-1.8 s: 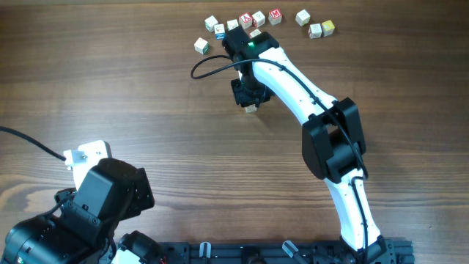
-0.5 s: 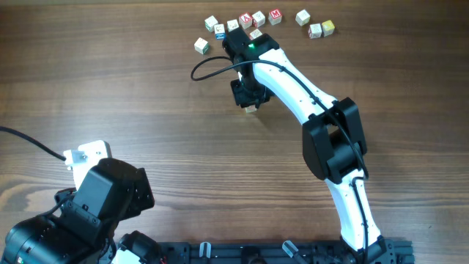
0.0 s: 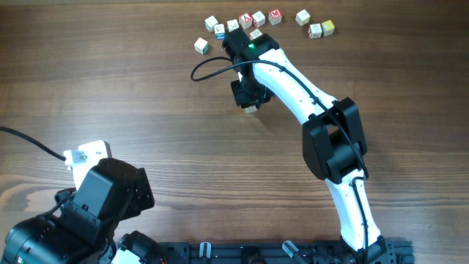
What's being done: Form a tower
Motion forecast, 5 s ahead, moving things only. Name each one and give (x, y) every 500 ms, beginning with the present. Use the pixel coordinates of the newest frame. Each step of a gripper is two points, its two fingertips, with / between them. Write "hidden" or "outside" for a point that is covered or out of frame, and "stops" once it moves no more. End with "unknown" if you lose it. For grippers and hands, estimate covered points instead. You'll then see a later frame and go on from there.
robot's right gripper: (247, 106)/(256, 103) (239, 108)/(263, 101) (244, 111)/(260, 106) (237, 111)/(264, 103) (236, 99)/(262, 92) (240, 102)/(260, 97) (243, 104)/(258, 100) (244, 104)/(257, 100) (242, 104)/(261, 98) (239, 105)/(262, 98) (243, 109)/(260, 104)

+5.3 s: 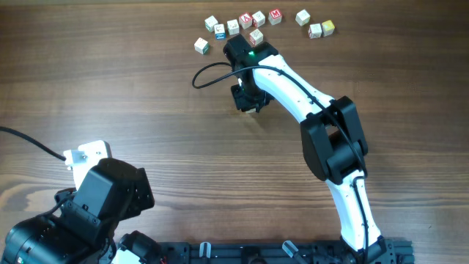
robot's right gripper: (247, 108)/(255, 105) (247, 108)/(256, 107) (244, 109)/(258, 109) (242, 109)/(260, 109) (240, 110)/(263, 109) (236, 109)/(267, 107) (238, 99)/(265, 92) (233, 107)/(258, 97) (234, 109)/(256, 101) (239, 110)/(255, 103) (240, 109)/(254, 104)

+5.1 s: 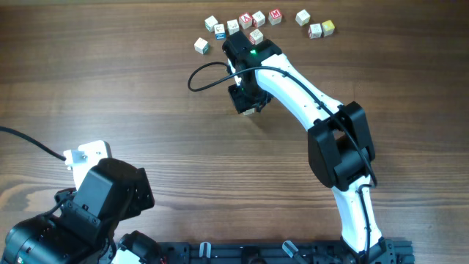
robot's right gripper: (240, 109)/(254, 104) (241, 108)/(253, 104) (241, 108)/(253, 104) (237, 107)/(256, 99) (243, 110)/(255, 105) (236, 113)/(262, 104) (235, 88)/(270, 81) (293, 83)/(293, 83) (265, 98)/(265, 98) (259, 106)/(259, 107) (255, 107)/(255, 107)

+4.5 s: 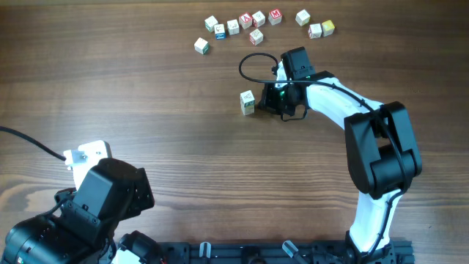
robot's left gripper: (90, 190)/(140, 177) (90, 190)/(140, 177) (89, 190)/(140, 177) (90, 190)/(140, 177) (90, 190)/(140, 177) (90, 190)/(140, 177) (90, 190)/(140, 177) (90, 190)/(140, 177) (90, 190)/(140, 177) (110, 150)/(157, 136) (128, 132)/(165, 132)
robot's right gripper: (259, 106)/(259, 107) (255, 107)/(255, 107) (254, 108)/(254, 108) (254, 108)/(254, 108) (286, 85)/(319, 94) (335, 82)/(384, 83) (369, 112)/(422, 112) (336, 135)/(375, 132) stops

